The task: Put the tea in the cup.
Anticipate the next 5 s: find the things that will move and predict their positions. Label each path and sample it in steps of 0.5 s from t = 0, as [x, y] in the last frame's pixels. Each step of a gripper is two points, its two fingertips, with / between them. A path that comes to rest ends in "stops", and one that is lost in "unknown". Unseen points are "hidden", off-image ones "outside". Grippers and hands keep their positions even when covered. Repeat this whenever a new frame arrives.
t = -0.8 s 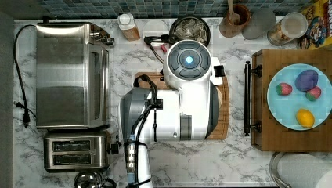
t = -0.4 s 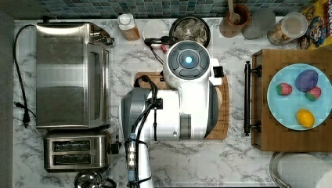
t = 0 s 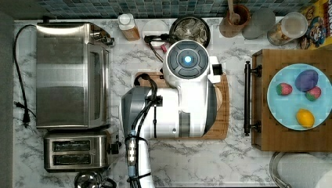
gripper: [181, 85]/[177, 82] [171, 90]/[167, 88] [161, 103]/[156, 101] [155, 106]/[151, 104] [155, 103]/[150, 101] [155, 105]/[150, 104] [163, 106]/[145, 100] [164, 109]/[143, 102] stops

